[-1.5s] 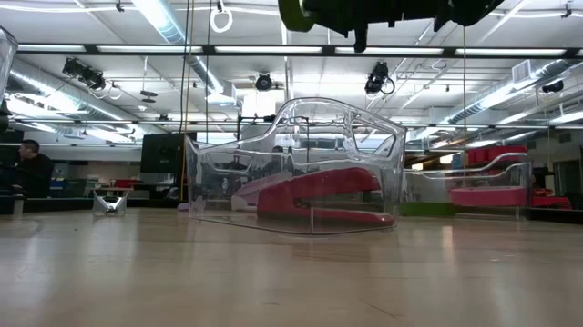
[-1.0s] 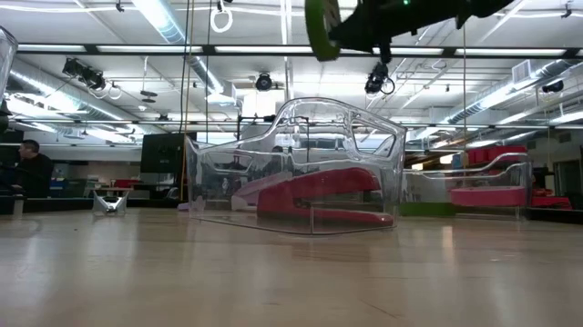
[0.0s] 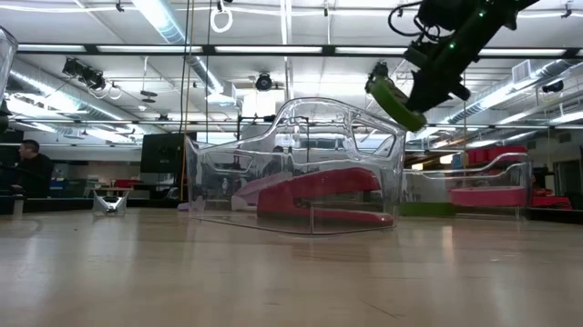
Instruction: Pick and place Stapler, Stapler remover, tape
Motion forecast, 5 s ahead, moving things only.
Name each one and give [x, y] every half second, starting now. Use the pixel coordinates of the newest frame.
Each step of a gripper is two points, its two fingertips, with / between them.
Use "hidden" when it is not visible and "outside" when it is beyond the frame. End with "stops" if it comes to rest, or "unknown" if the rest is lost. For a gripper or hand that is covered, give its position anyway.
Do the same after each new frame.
green tape roll: [398, 104] [415, 118] [433, 132] [446, 149] [443, 177] [442, 188] stops
robot's left gripper: outside outside outside outside outside outside outside [211, 32]/[211, 24] [201, 50]/[202, 44] [185, 64]/[179, 57] [168, 78]/[175, 77]
robot's right gripper: [406, 113]/[411, 115] [445, 133]/[451, 133] [459, 142]/[465, 142] [453, 144]/[463, 144] [443, 142]/[460, 143] [416, 115]/[429, 123] [415, 80]/[423, 96] [416, 76]/[422, 91] stops

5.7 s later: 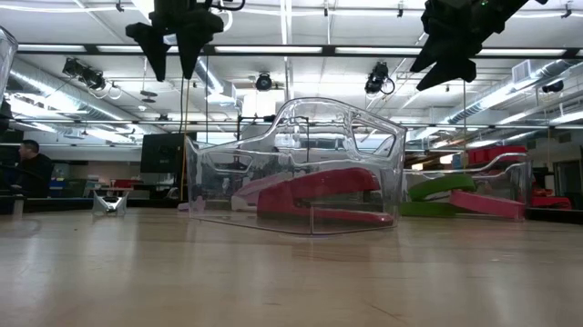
robot's left gripper: [160, 79]/[185, 77] [134, 105]/[159, 110] [97, 141]/[127, 153] [90, 173]/[127, 184] [82, 185]/[124, 196] [90, 186]/[132, 196] [91, 187]/[134, 196] [85, 192]/[130, 200] [92, 200]/[137, 205] [99, 200]/[130, 204] [102, 201]/[127, 204]

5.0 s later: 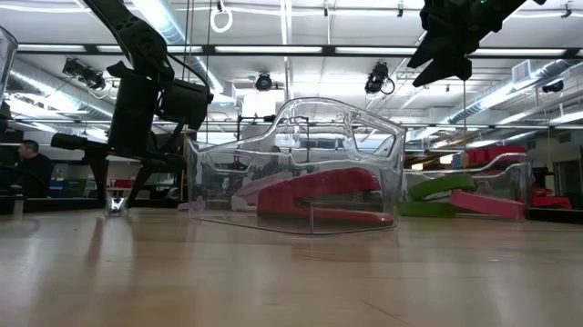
clear silver staple remover: [116, 203] [116, 203] [116, 203] [116, 203] [134, 188] [180, 151] [229, 91] [245, 54] hidden hidden hidden
robot's left gripper: [102, 201]/[127, 204] [102, 201]/[127, 204] [102, 201]/[127, 204] [104, 202]/[126, 204] [108, 198]/[126, 201] [159, 156]/[174, 156] [230, 81]/[240, 76] [245, 50]/[253, 43] [257, 3]/outside outside outside

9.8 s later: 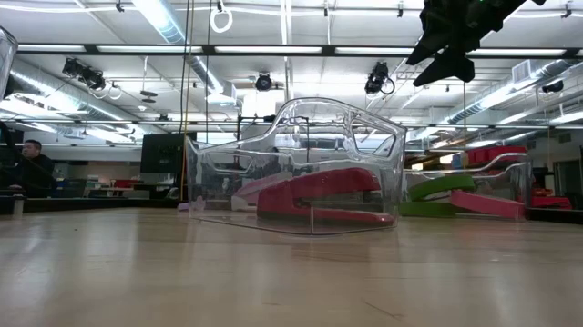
robot's left gripper: outside outside [7, 45]/outside [142, 46]/[110, 33] [166, 58]/[149, 48] [173, 60]/[159, 50] stops
robot's right gripper: [408, 66]/[415, 84] [408, 66]/[415, 84] [409, 66]/[415, 84] [409, 66]/[414, 84] [416, 51]/[415, 73] [470, 12]/[452, 48] outside/[537, 53] outside/[581, 84] outside outside/[564, 138] outside/[564, 191]

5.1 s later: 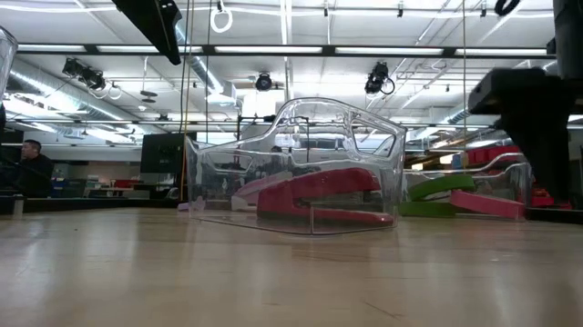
teal staple remover: hidden hidden hidden hidden hidden hidden [529, 122] [394, 43] [338, 7] hidden hidden
robot's left gripper: [175, 60]/[163, 51] [175, 60]/[163, 51] [175, 60]/[163, 51] [175, 60]/[163, 51] [175, 60]/[163, 51] [175, 60]/[163, 51] [175, 60]/[164, 50] [205, 43]/[199, 27] outside outside outside
robot's right gripper: outside/[566, 204] outside/[569, 232] outside outside outside outside [548, 126]/[508, 122] [403, 56]/[389, 59] outside/[331, 7] outside outside

